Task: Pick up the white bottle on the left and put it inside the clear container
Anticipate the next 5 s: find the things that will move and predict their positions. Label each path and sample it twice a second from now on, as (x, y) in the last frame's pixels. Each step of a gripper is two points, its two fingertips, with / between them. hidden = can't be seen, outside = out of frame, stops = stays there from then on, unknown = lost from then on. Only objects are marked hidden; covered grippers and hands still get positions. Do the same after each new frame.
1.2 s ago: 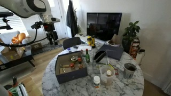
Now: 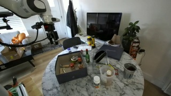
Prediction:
white bottle with blue cap: (70, 54) (70, 54) (70, 54) (70, 54) (70, 54) (70, 54) (70, 54) (72, 46) (75, 35) (79, 32) (88, 41)
gripper: (58, 45)/(53, 44) (62, 46)/(56, 45) (62, 47)/(56, 47) (65, 46)/(61, 44) (69, 48)/(66, 45) (69, 50)/(66, 48) (71, 52)/(68, 50) (68, 48)/(67, 47) (73, 33)/(71, 33) (77, 30)/(76, 30) (81, 30)/(80, 30)

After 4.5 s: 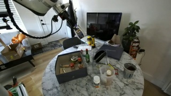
white bottle with blue cap: (79, 32) (88, 42) (98, 52) (97, 52) (97, 53) (99, 56) (101, 58) (99, 59) (98, 60) (96, 63) (96, 67)
gripper: (77, 30)/(76, 30) (82, 30)/(82, 30) (98, 48)/(98, 46) (95, 49)/(95, 47) (95, 49)/(96, 47) (98, 54)/(99, 51) (99, 57)/(100, 55) (97, 59)/(97, 56) (97, 59)/(97, 56) (95, 59)/(95, 56) (94, 60)/(94, 54)

